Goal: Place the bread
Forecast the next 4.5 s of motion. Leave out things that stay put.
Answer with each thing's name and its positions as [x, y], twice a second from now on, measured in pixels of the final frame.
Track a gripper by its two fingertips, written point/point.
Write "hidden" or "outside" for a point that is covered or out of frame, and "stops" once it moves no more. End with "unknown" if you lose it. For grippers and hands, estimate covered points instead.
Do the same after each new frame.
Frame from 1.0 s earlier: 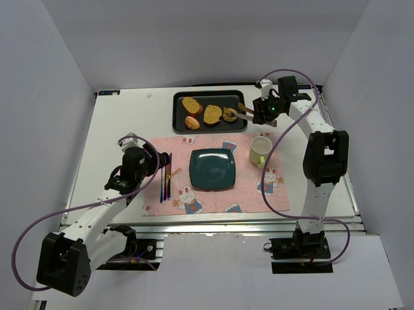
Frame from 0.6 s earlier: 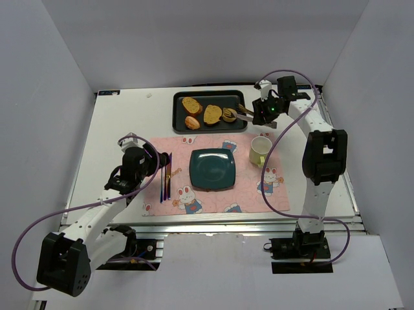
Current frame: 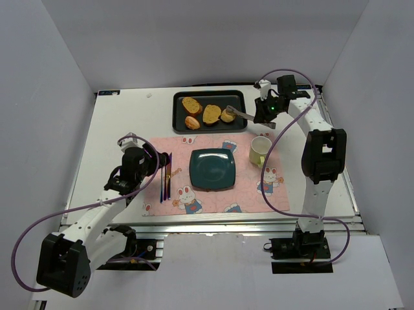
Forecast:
small round bread: [228, 116] [224, 101] [210, 166] [210, 167] [209, 167] [209, 167] [209, 168] [210, 157] stops
metal tongs: [251, 118] [252, 107] [237, 161] [236, 174] [236, 174] [237, 175] [239, 176] [235, 154] [294, 127] [296, 153]
robot's left gripper: [154, 162]/[164, 156] [153, 161]/[163, 155] [154, 159]/[163, 153] [153, 159]/[163, 153] [154, 159]/[162, 154] [156, 159]/[162, 155] [156, 159]/[162, 155] [167, 156]/[174, 152] [179, 155]/[188, 153] [183, 154]/[193, 152]
robot's right gripper: [255, 121]/[257, 120] [257, 112]/[259, 110] [246, 165]/[248, 159] [245, 160]/[249, 150] [243, 155]/[246, 146] [239, 172]/[242, 163] [240, 171]/[240, 171] [232, 146]/[232, 146] [301, 129]/[301, 129] [298, 150]/[303, 150]

